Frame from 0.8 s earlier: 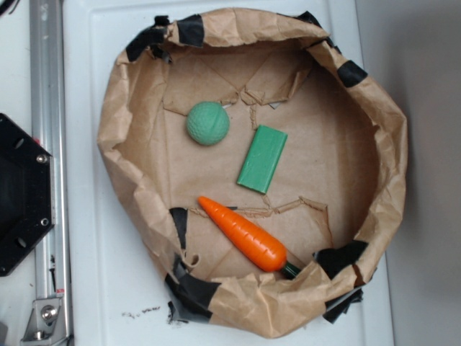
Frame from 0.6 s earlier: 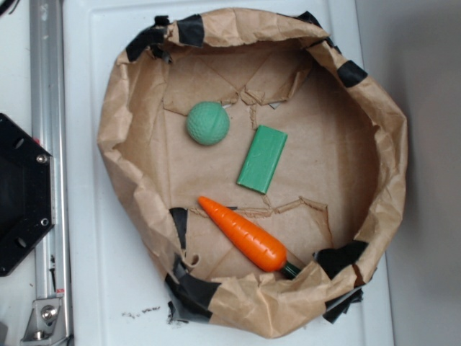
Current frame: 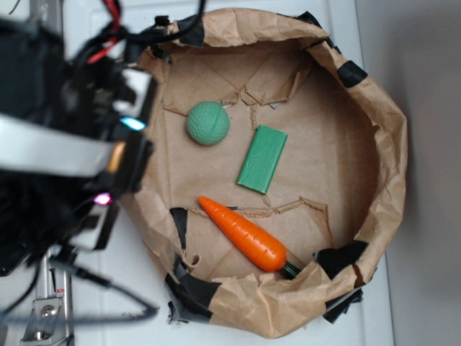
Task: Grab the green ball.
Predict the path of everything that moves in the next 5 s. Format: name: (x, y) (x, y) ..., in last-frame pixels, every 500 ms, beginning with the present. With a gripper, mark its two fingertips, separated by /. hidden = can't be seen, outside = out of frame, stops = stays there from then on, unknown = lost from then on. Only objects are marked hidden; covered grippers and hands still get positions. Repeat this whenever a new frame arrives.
green dimpled ball: (208, 123) (208, 123) (208, 123) hidden hidden hidden hidden hidden (236, 125) stops
black robot gripper: (140, 94)/(101, 223) (172, 77)/(127, 196) (197, 61)/(158, 164) (215, 68)/(179, 158) (219, 90)/(186, 167) (214, 95)/(186, 164) (229, 99)/(208, 171) (269, 116)/(256, 206) (258, 85)/(231, 173) (234, 70)/(199, 154) (225, 80)/(190, 161)

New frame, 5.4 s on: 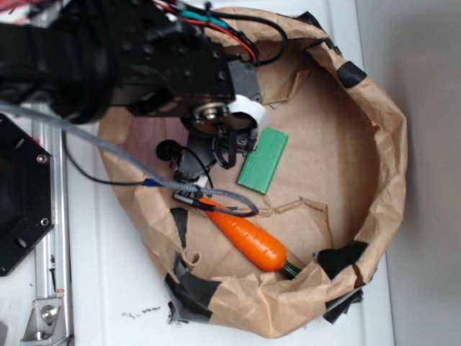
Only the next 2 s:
green rectangular block: (263, 160) (265, 160) (266, 161) (269, 162) (272, 167)
black robot gripper: (236, 97)/(203, 173) (246, 91)/(217, 167) (251, 92)/(223, 167) (259, 90)/(235, 160) (271, 88)/(251, 152)

